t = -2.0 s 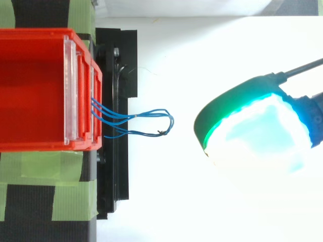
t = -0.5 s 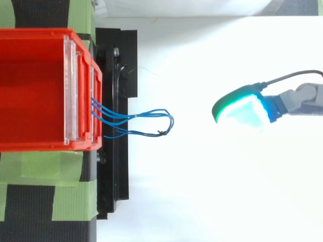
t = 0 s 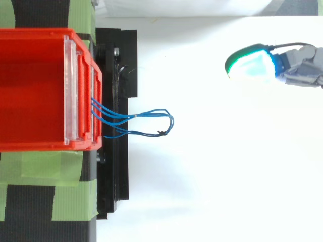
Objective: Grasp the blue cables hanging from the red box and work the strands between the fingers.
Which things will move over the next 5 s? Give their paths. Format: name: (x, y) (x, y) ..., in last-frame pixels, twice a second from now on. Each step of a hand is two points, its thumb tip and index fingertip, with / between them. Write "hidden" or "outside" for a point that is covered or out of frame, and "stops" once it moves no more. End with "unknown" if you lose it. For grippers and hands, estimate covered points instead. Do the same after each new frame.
robot hand with glowing fingertips: (322, 121)/(230, 78) (317, 118)/(221, 74) (307, 110)/(214, 62) (266, 109)/(182, 54) (239, 122)/(166, 51) (215, 135)/(150, 59) (193, 147)/(134, 74) (171, 159)/(119, 89) (159, 174)/(105, 110) (157, 171)/(103, 112) (157, 170)/(103, 113)

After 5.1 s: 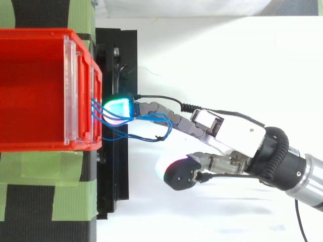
blue cable bundle: (134, 123) (133, 125) (133, 128) (133, 131) (135, 136) (138, 142) (144, 139) (149, 138) (152, 136) (155, 135) (159, 134)
robot hand with glowing fingertips: (157, 170)/(103, 113) (155, 174)/(102, 117) (154, 177)/(101, 120) (152, 181)/(100, 124) (152, 181)/(100, 126) (152, 180)/(101, 128) (153, 182)/(102, 130) (153, 183)/(103, 133) (154, 183)/(108, 141) (159, 185)/(116, 148) (167, 191)/(126, 147)

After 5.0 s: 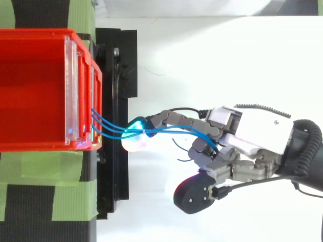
blue cable bundle: (159, 134) (161, 132) (161, 131) (161, 131) (161, 131) (161, 131) (161, 131) (161, 131) (159, 129) (156, 127) (159, 124)
robot hand with glowing fingertips: (167, 191)/(126, 147) (169, 186)/(130, 145) (169, 185)/(131, 143) (168, 185)/(131, 143) (168, 184)/(131, 144) (168, 184)/(131, 144) (168, 184)/(131, 144) (168, 184)/(131, 144) (155, 173)/(122, 139) (142, 162)/(114, 135) (150, 153)/(125, 133)

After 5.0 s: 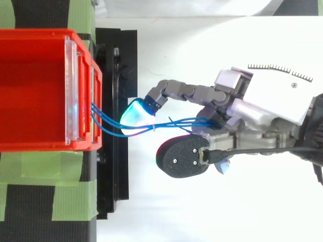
blue cable bundle: (159, 124) (167, 118) (169, 114) (170, 112) (171, 113) (171, 112) (171, 114) (173, 117) (172, 115) (174, 109) (178, 100)
robot hand with glowing fingertips: (150, 153)/(125, 133) (155, 153)/(130, 134) (152, 137)/(138, 133) (151, 130)/(142, 134) (149, 129)/(144, 137) (146, 129)/(139, 133) (151, 134)/(143, 138) (152, 133)/(148, 142) (149, 132)/(138, 136) (148, 127)/(141, 131) (152, 115)/(144, 120)

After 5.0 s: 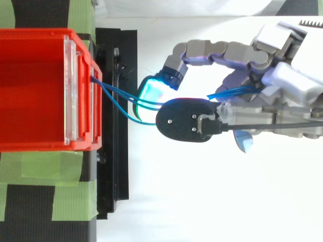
blue cable bundle: (178, 100) (181, 98) (181, 99) (181, 103) (180, 107) (180, 111) (180, 112) (180, 112) (180, 111) (180, 107) (181, 102)
robot hand with glowing fingertips: (152, 115)/(144, 120) (157, 106)/(150, 119) (159, 108)/(155, 120) (159, 115)/(155, 125) (160, 123)/(155, 129) (164, 131)/(163, 135) (170, 130)/(173, 141) (170, 125)/(174, 142) (165, 124)/(163, 137) (162, 125)/(152, 127) (161, 119)/(157, 119)

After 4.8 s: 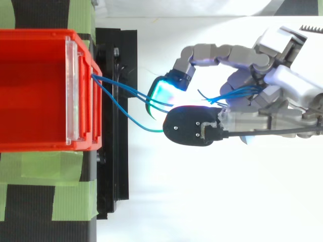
robot hand with glowing fingertips: (160, 121)/(155, 118) (163, 116)/(160, 120) (162, 120)/(163, 121) (163, 118)/(164, 121) (163, 107)/(164, 116) (163, 112)/(163, 119) (163, 112)/(162, 119) (163, 109)/(162, 116) (166, 117)/(174, 120) (170, 128)/(188, 126) (173, 137)/(199, 131)

